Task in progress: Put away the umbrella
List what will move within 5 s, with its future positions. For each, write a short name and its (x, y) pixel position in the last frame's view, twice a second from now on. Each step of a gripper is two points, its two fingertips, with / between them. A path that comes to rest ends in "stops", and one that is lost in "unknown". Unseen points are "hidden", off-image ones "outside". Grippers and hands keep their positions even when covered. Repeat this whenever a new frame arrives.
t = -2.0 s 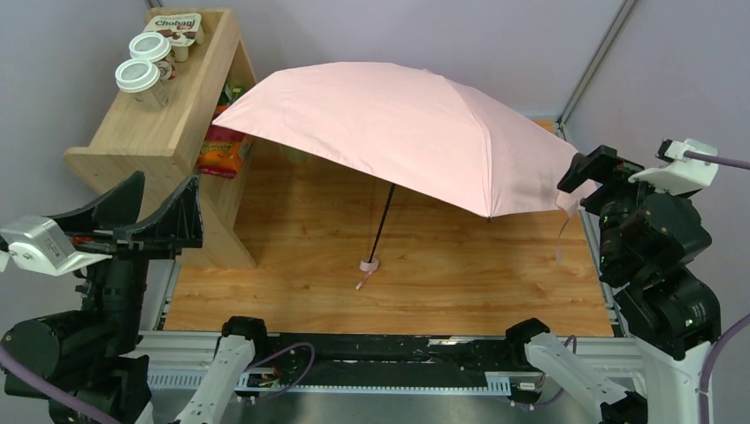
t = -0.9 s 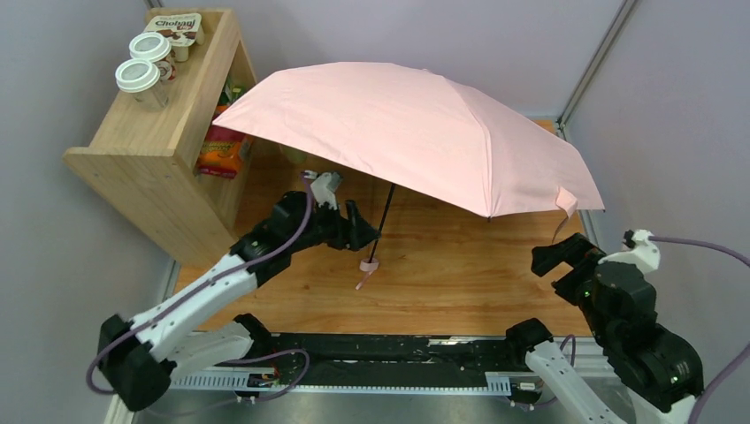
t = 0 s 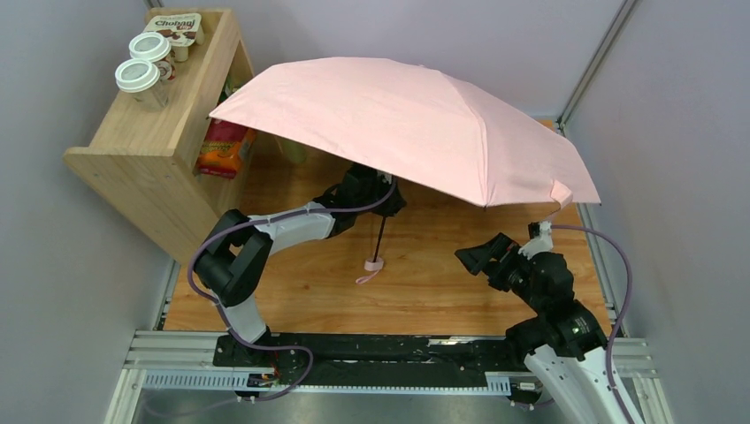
pink umbrella with black lining: (407, 136) (433, 103) (457, 105) (466, 106) (470, 105) (474, 103) (465, 92) (455, 88) (457, 90) (459, 93) (456, 107)
robot's left gripper: (403, 201)/(404, 201) (416, 187)/(417, 187) (425, 198)/(425, 198) (428, 206)/(428, 206) (429, 221)/(438, 225) (437, 232)/(437, 232) (441, 231)/(441, 231) (442, 225)/(442, 225) (436, 233)/(436, 233) (416, 233)/(427, 236) (424, 239)/(424, 239)
robot's right gripper: (456, 253)/(478, 264) (448, 212)/(471, 224) (443, 137)/(462, 152) (433, 133)/(434, 133) (442, 120)/(442, 121) (457, 101)/(459, 112) (461, 65)/(460, 79) (451, 66)/(451, 67) (450, 120)/(450, 122) (441, 109)/(442, 111) (432, 114)/(433, 117)

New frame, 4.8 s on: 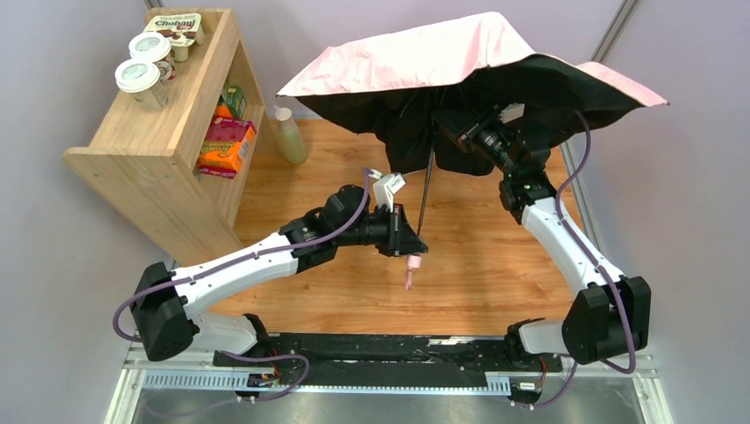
pink umbrella with black lining: (462, 96) (456, 121) (466, 132) (463, 136) (461, 136) (457, 136) (448, 139) (440, 127) (458, 136) (447, 142) (444, 140)
robot's left gripper: (426, 246)/(426, 246) (419, 229)/(419, 229) (409, 212)/(421, 216) (374, 133)/(388, 139) (343, 162)/(364, 164) (364, 147)/(383, 148) (385, 144)/(386, 144) (421, 186)/(425, 188) (372, 198)/(380, 211) (418, 140)/(436, 148) (387, 129)/(412, 133)
robot's right gripper: (435, 111)/(435, 114) (407, 194)/(409, 196) (425, 163)/(427, 167) (425, 156)/(426, 160) (425, 157)/(427, 162) (423, 158)/(424, 163) (419, 160)/(421, 164) (409, 151)/(411, 153) (420, 170)/(423, 171) (413, 172)/(417, 174) (408, 174)/(412, 175)

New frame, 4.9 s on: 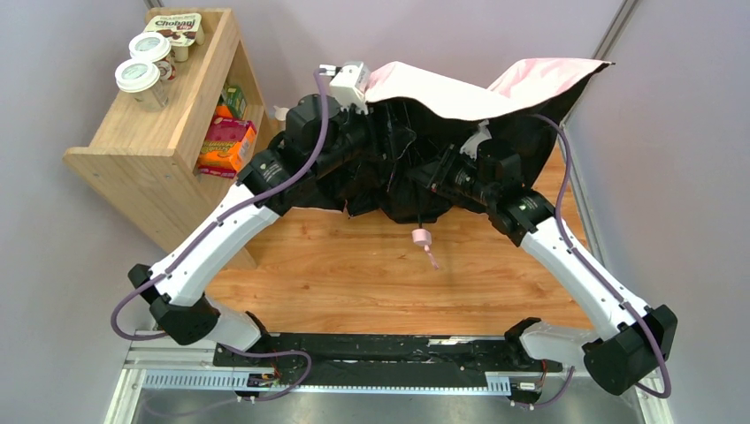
pink umbrella with black lining: (443, 139) (449, 145) (443, 138) (447, 127) (454, 119) (458, 123) (442, 147) (447, 138) (458, 132) (466, 134) (455, 136)
robot's left gripper: (389, 129)/(415, 133) (400, 142)/(400, 142) (386, 163)/(403, 168) (380, 201)/(397, 207) (411, 208)/(421, 211) (407, 208)/(416, 211) (396, 198)/(406, 200) (401, 195)/(410, 197) (401, 204)/(412, 207) (361, 198)/(378, 205) (404, 173)/(424, 177)
robot's right gripper: (409, 173)/(412, 175) (410, 183)/(414, 184) (411, 178)/(415, 180) (425, 147)/(428, 150) (413, 147)/(417, 149) (413, 152)/(416, 154) (398, 183)/(402, 185) (404, 168)/(407, 170) (413, 160)/(415, 161) (424, 161)/(425, 161) (414, 171)/(415, 171)

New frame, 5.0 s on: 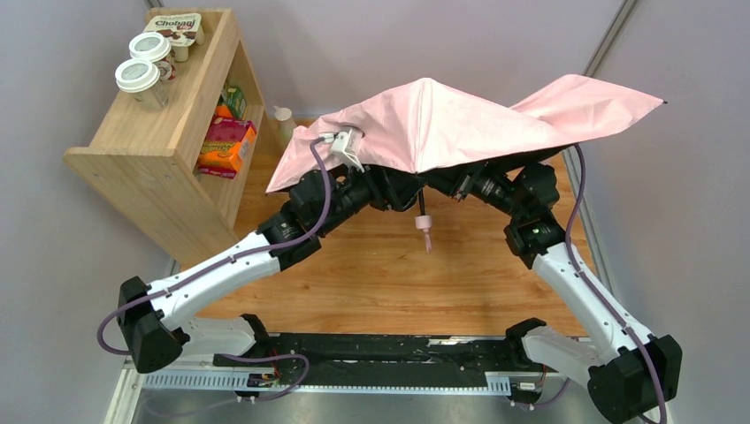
pink umbrella with black lining: (455, 136) (447, 143) (442, 142) (444, 139) (444, 132) (479, 125) (472, 154) (458, 192) (454, 205) (449, 208) (434, 189)
robot's left gripper: (404, 172)/(424, 176) (403, 153)/(421, 152) (410, 147)/(410, 147) (407, 152)/(407, 152) (403, 155)/(405, 155) (387, 194)/(399, 194) (337, 198)/(346, 205) (328, 199)/(340, 214) (366, 220)/(372, 229) (377, 212)/(387, 225) (374, 224)/(379, 232)
robot's right gripper: (414, 172)/(415, 172) (407, 189)/(409, 189) (406, 194)/(414, 189) (397, 180)/(413, 175) (397, 171)/(399, 170) (422, 156)/(426, 158) (419, 175)/(420, 171) (413, 204)/(413, 197) (403, 217)/(403, 210) (394, 224)/(395, 216) (390, 204)/(393, 199)

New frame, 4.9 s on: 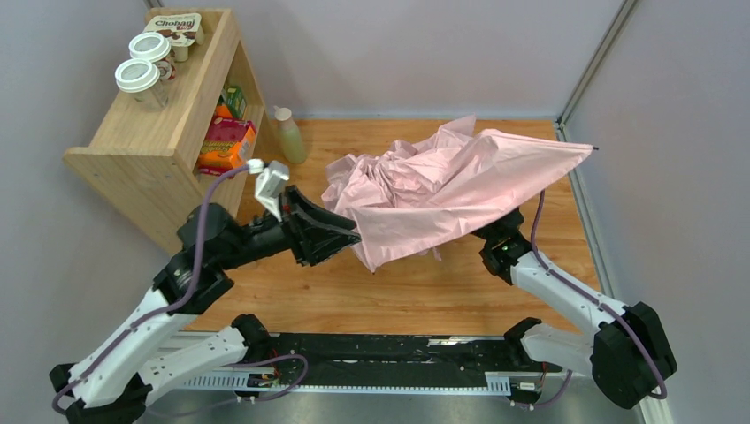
pink umbrella with black lining: (436, 192) (427, 178) (417, 175) (412, 214) (413, 215) (414, 214) (426, 219) (430, 222) (427, 224) (424, 230) (420, 237)
robot's left gripper: (359, 223)/(363, 233) (367, 185)/(376, 189) (333, 146)/(342, 157) (325, 184)/(344, 189) (353, 197)/(368, 204) (342, 206)/(356, 218) (316, 215)/(325, 231) (348, 221)/(348, 246) (368, 218)/(365, 238) (385, 223)/(375, 250) (392, 231)/(379, 261)
robot's right gripper: (392, 206)/(395, 201) (388, 208)/(392, 205) (389, 213)/(393, 209) (386, 245)/(386, 238) (385, 246)/(385, 239) (387, 244)/(387, 237) (400, 245)/(397, 240) (410, 257)/(406, 251) (407, 264)/(403, 258) (406, 274)/(401, 267) (401, 277)/(396, 269)

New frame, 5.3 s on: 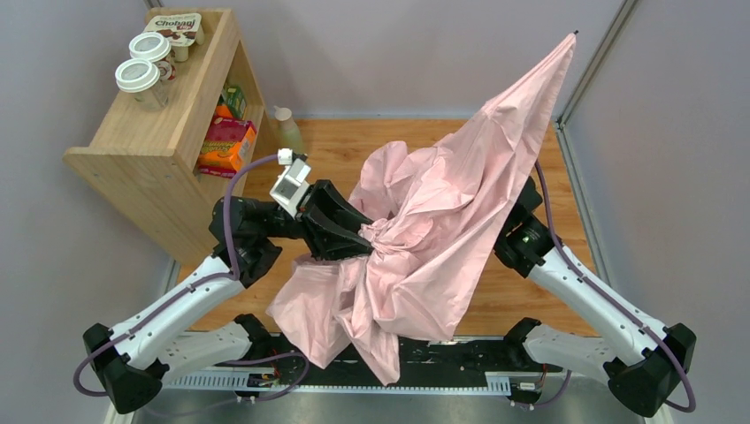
pink umbrella with black lining: (417, 237) (396, 231) (333, 220) (336, 225) (331, 240) (329, 263) (325, 275) (323, 299) (329, 298) (330, 315) (334, 320)
robot's left gripper: (388, 237)/(384, 248) (368, 218)/(368, 218) (332, 198)/(332, 198) (342, 216)/(342, 216) (345, 238)/(345, 238) (341, 267)/(341, 267) (340, 274)/(340, 274) (345, 282)/(345, 282) (341, 286)/(341, 286) (337, 309)/(337, 309) (346, 306)/(346, 306)
robot's right gripper: (400, 275)/(395, 268) (393, 268)/(396, 236) (421, 247)/(442, 225) (396, 253)/(401, 233) (390, 285)/(398, 249) (418, 203)/(448, 177) (378, 226)/(380, 216) (357, 283)/(353, 271) (422, 268)/(422, 228) (389, 306)/(373, 272) (365, 335)/(338, 303)

